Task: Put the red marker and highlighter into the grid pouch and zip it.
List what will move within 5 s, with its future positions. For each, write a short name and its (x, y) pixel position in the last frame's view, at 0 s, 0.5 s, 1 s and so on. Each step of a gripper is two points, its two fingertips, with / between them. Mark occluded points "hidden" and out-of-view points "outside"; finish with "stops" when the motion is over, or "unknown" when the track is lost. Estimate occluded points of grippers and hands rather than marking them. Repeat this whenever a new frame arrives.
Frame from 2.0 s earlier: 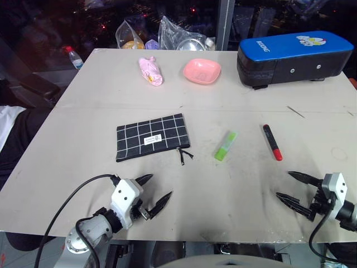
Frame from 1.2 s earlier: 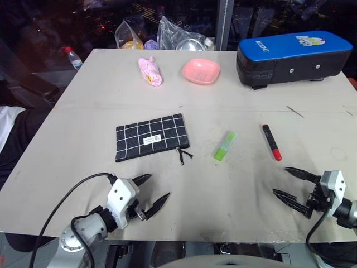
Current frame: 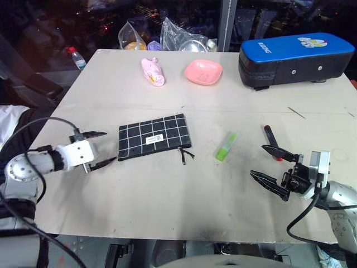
black grid pouch: (154, 137) (173, 131) (191, 119) (199, 115) (200, 112) (198, 114) (195, 116) (194, 117) (196, 118) (197, 118) (199, 117)
left gripper: (108, 133)/(117, 157) (143, 127)/(148, 151) (164, 112)/(169, 135) (180, 112)/(183, 130) (188, 120)/(187, 123) (185, 123)/(185, 126) (183, 126)/(184, 129) (182, 128)/(183, 130) (184, 129)/(186, 131) (186, 130)/(188, 132) (186, 126)/(188, 129)
right gripper: (261, 146)/(249, 171) (263, 147)/(250, 171) (267, 140)/(251, 161) (267, 138)/(251, 158) (264, 136)/(249, 155) (248, 128)/(238, 140) (232, 120)/(226, 126) (222, 115)/(220, 118) (218, 120)/(216, 122) (214, 124)/(211, 127) (225, 122)/(219, 128)

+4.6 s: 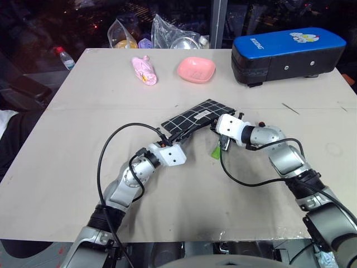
black grid pouch: (198, 118) (199, 117) (201, 115) (201, 112) (205, 113) (208, 114) (211, 116) (216, 117) (212, 112) (196, 105) (184, 107)
red and black marker: (272, 142) (272, 142) (272, 142) (272, 142) (258, 131) (243, 119) (230, 117) (217, 121) (201, 118) (183, 112) (172, 114)
left gripper: (186, 130)/(188, 132) (187, 126)/(188, 128) (187, 122)/(189, 124) (187, 118)/(189, 121) (190, 119)/(192, 121) (193, 120)/(195, 122) (196, 120)/(198, 123) (202, 122)/(204, 125) (196, 119)/(198, 122) (178, 110)/(181, 113) (167, 114)/(169, 116)
right gripper: (213, 124)/(210, 128) (228, 121)/(221, 129) (243, 118)/(233, 129) (262, 120)/(248, 132) (254, 115)/(246, 126) (246, 111)/(243, 119) (236, 111)/(237, 119) (221, 110)/(221, 123) (222, 98)/(215, 130) (233, 121)/(229, 147) (224, 128)/(228, 151)

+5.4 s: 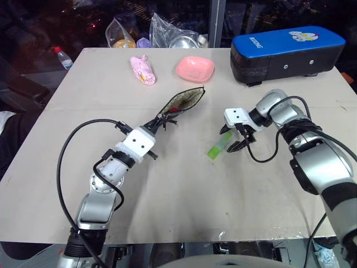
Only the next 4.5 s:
black grid pouch: (176, 107) (193, 107) (209, 107) (223, 106) (220, 109) (219, 109) (223, 116) stops
red and black marker: (166, 117) (181, 115) (195, 113) hidden hidden hidden hidden hidden hidden hidden
green highlighter: (221, 144) (229, 122) (237, 100) (228, 104) (225, 112) (221, 108) (224, 114) hidden hidden hidden
left gripper: (160, 117)/(162, 119) (175, 114)/(177, 116) (190, 111)/(192, 114) (203, 113)/(205, 116) (202, 113)/(204, 116) (200, 116)/(202, 118) (205, 122)/(206, 125) (203, 123)/(205, 126) stops
right gripper: (220, 134)/(227, 152) (231, 115)/(234, 130) (242, 94)/(240, 106) (231, 95)/(230, 109) (229, 79)/(222, 116) (245, 119)/(230, 140) (216, 126)/(199, 138) (227, 122)/(216, 131) (245, 117)/(239, 122) (259, 113)/(258, 115)

